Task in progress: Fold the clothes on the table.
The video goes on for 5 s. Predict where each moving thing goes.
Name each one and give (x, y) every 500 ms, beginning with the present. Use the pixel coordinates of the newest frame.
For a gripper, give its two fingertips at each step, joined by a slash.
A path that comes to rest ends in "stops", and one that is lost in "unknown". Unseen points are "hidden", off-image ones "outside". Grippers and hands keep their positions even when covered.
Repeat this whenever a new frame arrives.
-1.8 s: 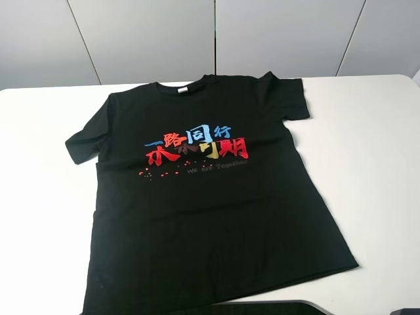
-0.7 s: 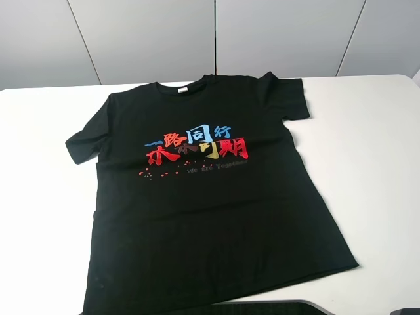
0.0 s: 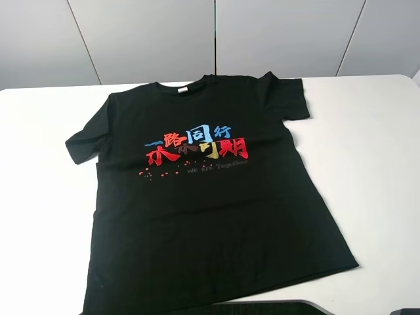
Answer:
left gripper: outside outside outside outside (48, 133)/(53, 124) (75, 152)/(80, 145) (87, 162)/(92, 152) (94, 168)/(99, 151) (96, 172)/(102, 151) (97, 174)/(102, 152) (98, 175)/(102, 156)
right gripper: outside outside outside outside (313, 110)/(306, 104) (301, 134)/(295, 129) (294, 147)/(286, 138) (293, 150)/(283, 136) stops

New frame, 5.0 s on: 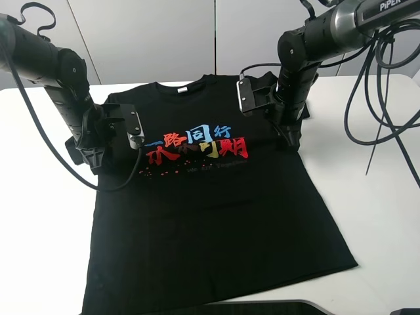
black printed T-shirt: (203, 188) (203, 180) (202, 165) (200, 147) (196, 59) (210, 44) (210, 77) (213, 108) (211, 140) (211, 148) (214, 140)
left gripper: (98, 175)/(102, 157) (97, 168)/(100, 161) (96, 148)/(99, 142) (95, 126)/(98, 121) (94, 53)/(98, 49) (97, 35)/(102, 31) (86, 79)/(95, 76) (86, 111)/(95, 108) (76, 152)/(85, 148) (73, 141)/(90, 134) (90, 139)/(102, 133)
right gripper: (293, 152)/(285, 137) (292, 146)/(288, 140) (289, 129)/(286, 123) (287, 110)/(284, 105) (293, 30)/(289, 26) (301, 14)/(296, 10) (301, 40)/(294, 36) (310, 70)/(303, 66) (324, 136)/(317, 131) (311, 136)/(304, 131) (290, 120)/(285, 115)

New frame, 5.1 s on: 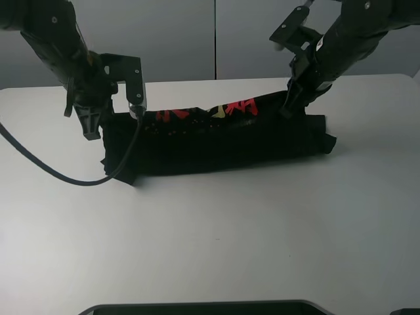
left gripper: (93, 139)/(104, 133) (111, 141)/(116, 136) (111, 153)/(116, 146) (111, 153)/(118, 140) (115, 146)/(122, 130) (121, 131)/(127, 116) (127, 117)/(132, 101) (128, 114)/(133, 98) (128, 116)/(133, 99) (128, 117)/(134, 100) (131, 120)/(137, 103)
right gripper: (286, 117)/(282, 113) (284, 145)/(279, 140) (289, 133)/(285, 127) (291, 130)/(286, 122) (301, 128)/(290, 119) (316, 127)/(297, 118) (332, 126)/(304, 118) (323, 133)/(297, 122) (304, 137)/(282, 127) (294, 136)/(280, 128) (296, 134)/(289, 128)

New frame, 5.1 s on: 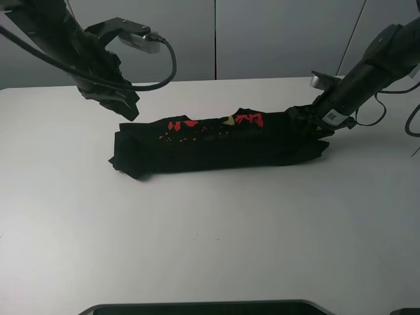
black printed T-shirt: (220, 140) (241, 139) (261, 137) (277, 135) (273, 129) (255, 123) (241, 124) (236, 128) (234, 132) (233, 133) (228, 135)
left gripper: (132, 121)/(138, 103) (148, 131)/(153, 115) (164, 141)/(168, 126) (189, 152)/(192, 136) (199, 156)/(201, 140) (199, 156)/(201, 140) (199, 156)/(201, 140) (199, 157)/(201, 140) (202, 160)/(204, 144) (195, 162)/(199, 149) (158, 133)/(164, 122)
right gripper: (297, 134)/(291, 128) (316, 133)/(311, 127) (335, 132)/(330, 126) (347, 125)/(341, 119) (334, 108)/(329, 103) (286, 95)/(282, 90) (251, 95)/(247, 89) (232, 108)/(227, 103) (216, 125)/(211, 120) (214, 127)/(210, 121) (210, 127)/(206, 121)

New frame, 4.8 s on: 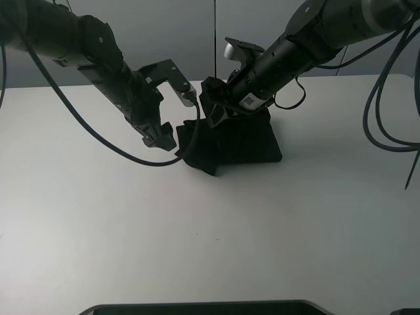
black printed T-shirt: (229, 135) (225, 135) (221, 136) (220, 136) (217, 136) stops
left gripper: (169, 150)/(174, 139) (136, 96)/(142, 86) (116, 30)/(123, 20) (112, 22)/(120, 11) outside outside outside outside outside outside outside
right gripper: (212, 127)/(208, 121) (207, 127)/(203, 121) (184, 127)/(180, 121) (186, 130)/(179, 117) (172, 149)/(167, 129) outside outside outside outside outside outside

